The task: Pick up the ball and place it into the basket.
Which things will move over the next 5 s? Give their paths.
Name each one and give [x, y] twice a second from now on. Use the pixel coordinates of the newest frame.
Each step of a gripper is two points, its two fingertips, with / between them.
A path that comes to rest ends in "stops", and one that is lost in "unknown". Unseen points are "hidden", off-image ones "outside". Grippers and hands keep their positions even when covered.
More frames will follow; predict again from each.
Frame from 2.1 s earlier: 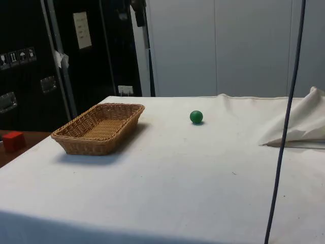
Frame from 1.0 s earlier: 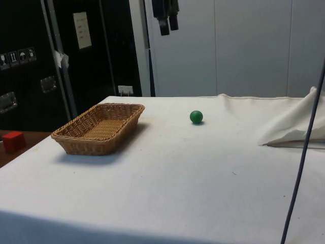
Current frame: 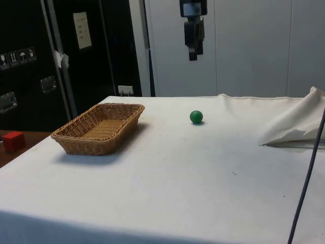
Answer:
green ball: [197, 117] [197, 117] [197, 117] [197, 117] [197, 117] [197, 116] [200, 114] [201, 111] [194, 100] [183, 91] [170, 87]
black robot gripper: [193, 59]/[200, 53] [194, 75]/[200, 67] [195, 90]/[201, 81] [195, 104]/[202, 92] [195, 114]/[202, 101] [194, 118]/[201, 106] [196, 116]/[201, 107] [196, 112]/[201, 107] [190, 102]/[194, 96] [178, 92]/[183, 87] [165, 87]/[170, 82]

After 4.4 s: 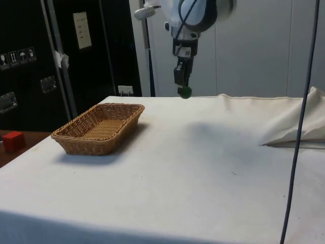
green ball: [185, 92] [172, 88] [160, 84] [142, 86] [126, 96] [115, 110] [111, 118] [109, 122] [107, 126] [107, 128] [110, 128]
black robot gripper: [181, 93]/[186, 87] [167, 88]/[173, 83] [154, 83]/[160, 79] [136, 86]/[143, 81] [119, 97]/[127, 92] [108, 111]/[115, 105] [103, 118]/[112, 111] [100, 121]/[111, 111] [97, 125]/[110, 111] [96, 123]/[110, 108] [99, 116]/[113, 101]

